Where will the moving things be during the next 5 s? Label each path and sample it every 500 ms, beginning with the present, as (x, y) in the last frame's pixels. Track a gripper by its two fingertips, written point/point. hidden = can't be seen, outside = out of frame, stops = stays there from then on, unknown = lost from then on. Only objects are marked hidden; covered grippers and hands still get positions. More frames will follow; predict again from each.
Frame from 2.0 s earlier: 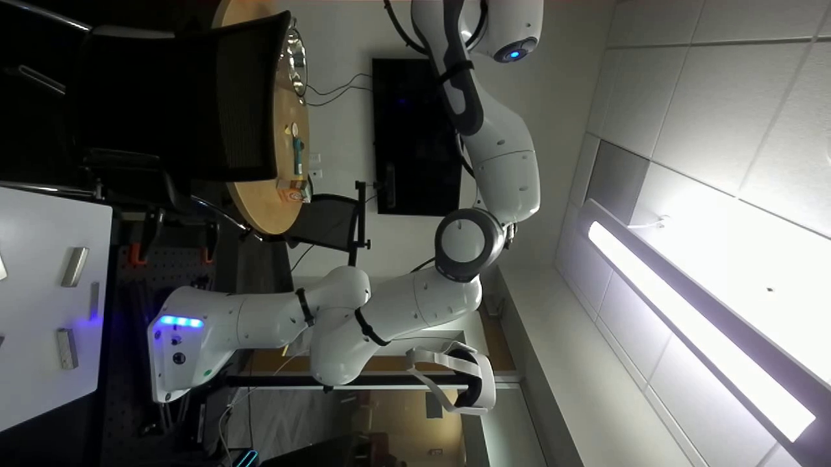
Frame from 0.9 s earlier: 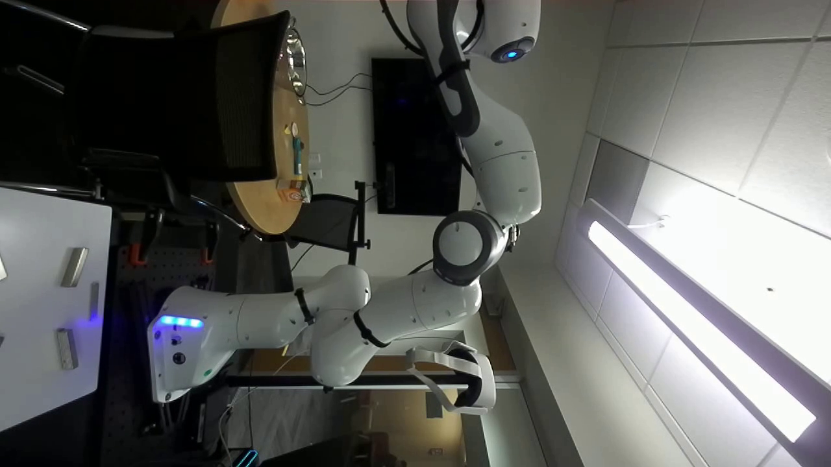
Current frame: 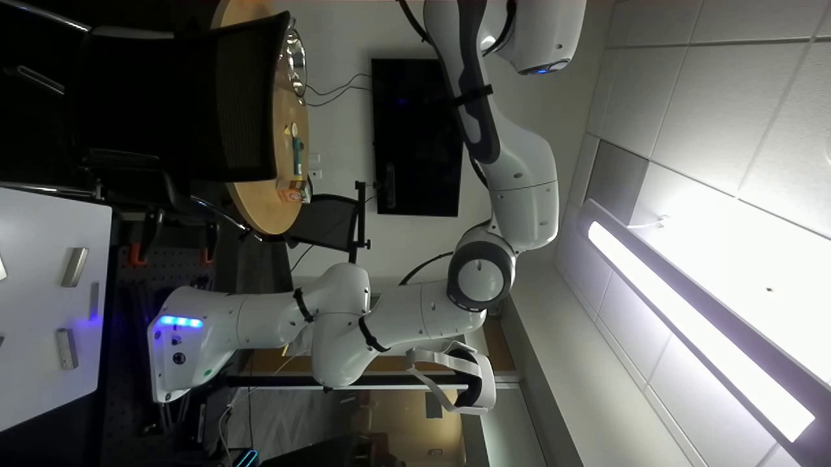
purple block-shaped object: hidden hidden hidden hidden hidden (384, 62) (370, 86) (348, 110) (321, 129) (311, 126) (297, 125)
gripper: outside outside outside outside outside (389, 52)/(399, 40) (365, 101)/(371, 91) (349, 120)/(353, 111) (317, 144)/(318, 136) (312, 138)/(312, 129) (299, 136)/(299, 126)

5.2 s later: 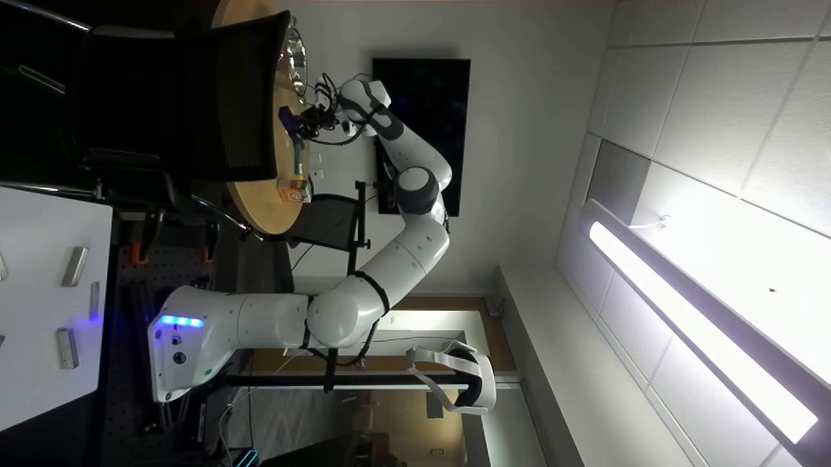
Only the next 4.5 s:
gripper: (291, 136)/(292, 126) (274, 139)/(275, 128) (261, 147)/(262, 134) (260, 152)/(260, 132) (282, 142)/(282, 120) (327, 127)/(327, 103) (362, 125)/(357, 96) (371, 116)/(363, 85) stops

